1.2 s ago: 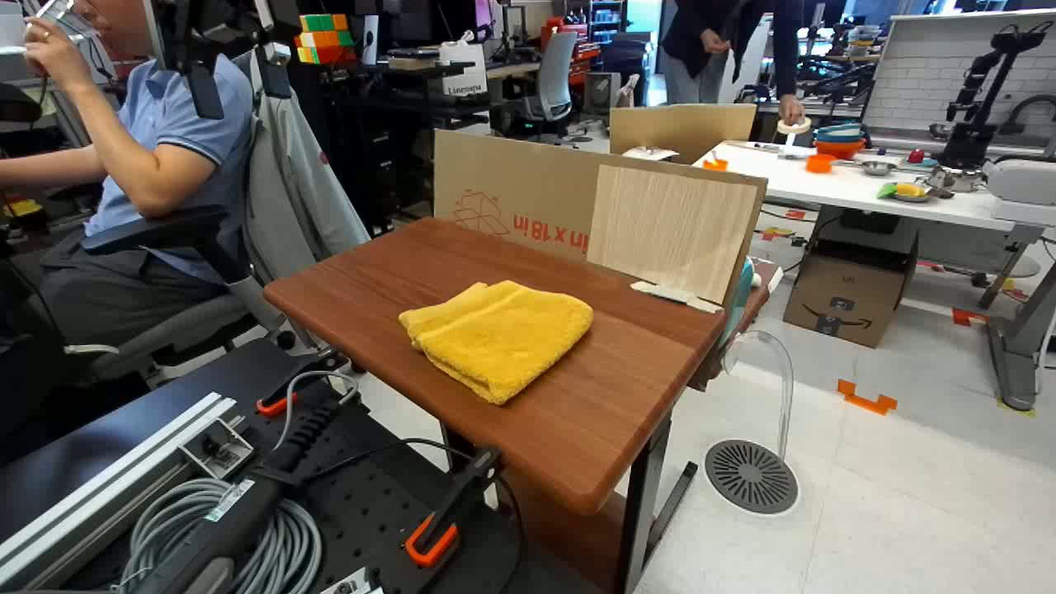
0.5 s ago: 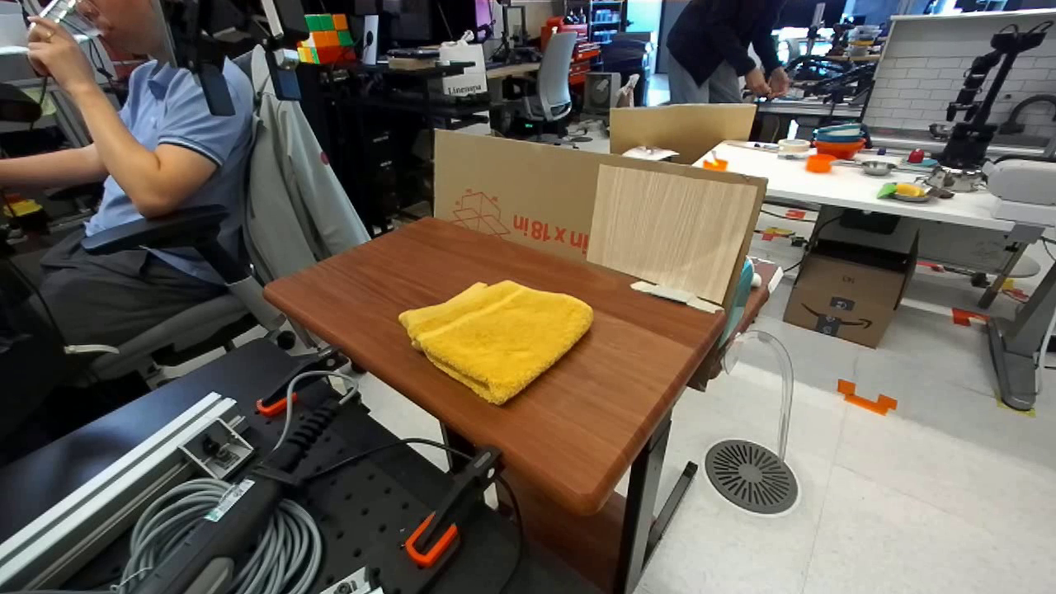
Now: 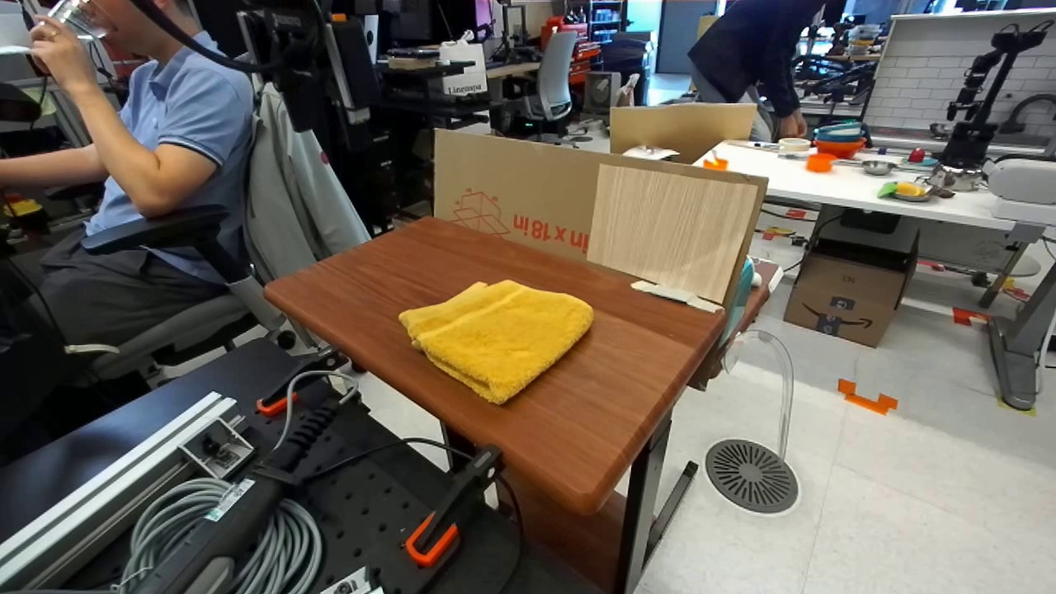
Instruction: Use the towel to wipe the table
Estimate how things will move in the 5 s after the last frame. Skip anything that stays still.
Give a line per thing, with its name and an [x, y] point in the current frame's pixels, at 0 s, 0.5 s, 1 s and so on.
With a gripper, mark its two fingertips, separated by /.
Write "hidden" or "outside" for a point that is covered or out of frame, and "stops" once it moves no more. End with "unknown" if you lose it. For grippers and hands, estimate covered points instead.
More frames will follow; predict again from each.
yellow towel: [497, 335] [497, 335] [497, 335] [497, 335] [506, 341] [531, 355] [518, 317] [480, 289] [432, 278] [382, 271] [350, 272]
gripper: [359, 146]/[308, 130] [446, 219]/[410, 179] [482, 265]/[455, 226] [484, 279]/[461, 240] [463, 329]/[449, 293] [486, 378]/[483, 338] [479, 352]/[471, 310] [451, 327]/[437, 291] [407, 313]/[384, 285] [377, 314]/[344, 294] [351, 315]/[315, 298]

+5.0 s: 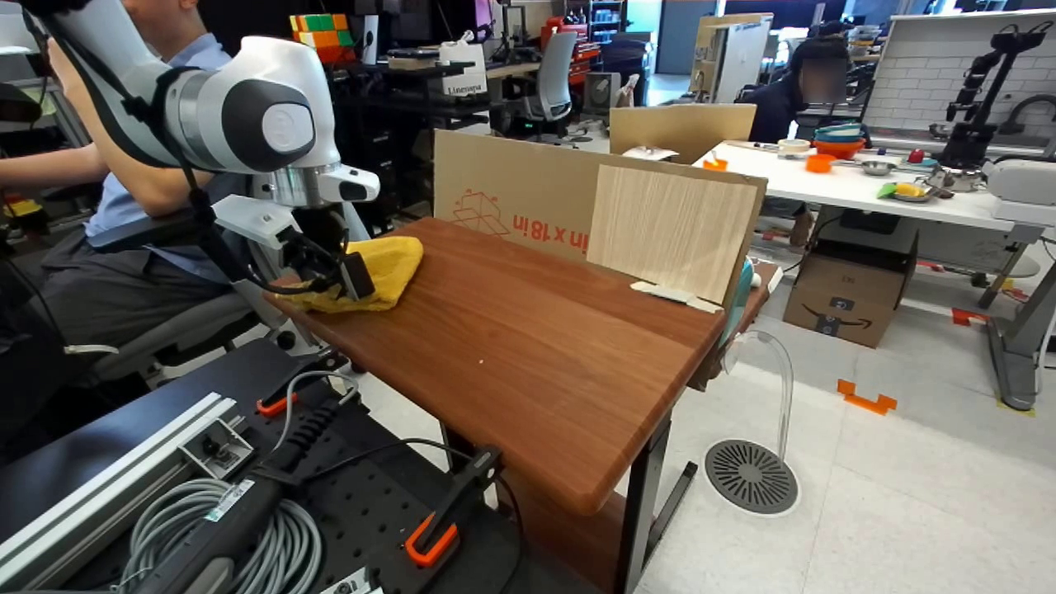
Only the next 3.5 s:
yellow towel: [350, 272] [408, 261] [467, 249] [519, 283] [553, 342] [559, 363] [565, 385] [569, 399]
gripper: [351, 315]/[315, 298] [388, 282]/[361, 263] [442, 282]/[427, 258] [485, 320]/[476, 287] [502, 384]/[499, 340] [499, 429]/[504, 376] [503, 437]/[510, 381] [495, 409]/[493, 350]

